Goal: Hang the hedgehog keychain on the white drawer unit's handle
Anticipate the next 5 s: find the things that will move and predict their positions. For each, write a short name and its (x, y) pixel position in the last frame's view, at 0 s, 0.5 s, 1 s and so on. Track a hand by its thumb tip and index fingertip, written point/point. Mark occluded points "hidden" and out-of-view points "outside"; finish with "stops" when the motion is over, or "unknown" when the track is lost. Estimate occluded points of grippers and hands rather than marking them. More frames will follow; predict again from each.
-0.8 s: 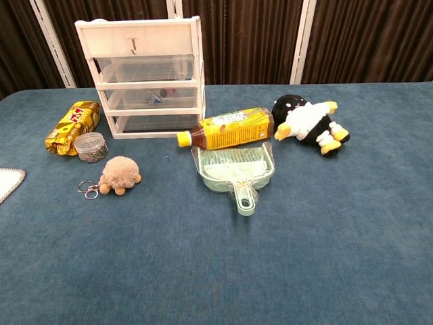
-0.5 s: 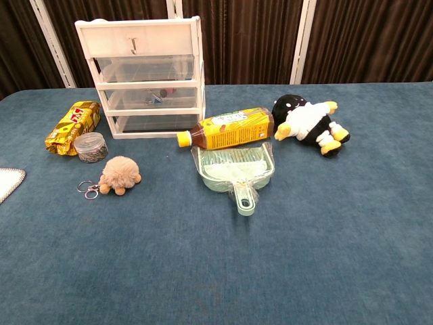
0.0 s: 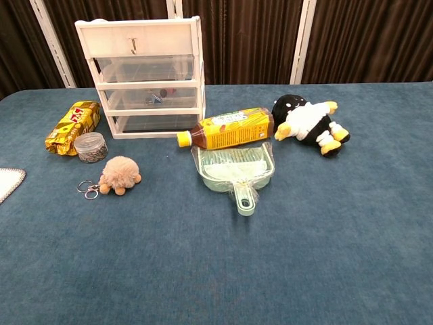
tan plush hedgehog keychain: (118, 177) (118, 177) (118, 177) (118, 177) (118, 177) (118, 177) (118, 177) (118, 177) (119, 173) (120, 158) (130, 122)
five-fingered robot hand: outside outside (0, 150)/(9, 125) (42, 175)/(51, 151) (65, 186)/(73, 166) (79, 193)/(85, 174) (84, 194)/(90, 178) (85, 194)/(90, 179) (91, 179)/(96, 163) (107, 141)/(114, 124) (124, 94)/(131, 77)

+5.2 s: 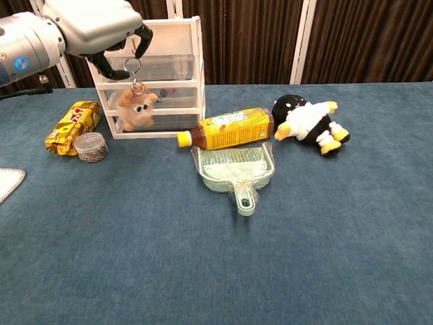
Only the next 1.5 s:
tan plush hedgehog keychain: (137, 104) (143, 89) (141, 91) (141, 94)
five-fingered robot hand: (129, 75)/(137, 58) (133, 61)/(141, 43) (135, 63)/(142, 46) (135, 65)/(144, 47)

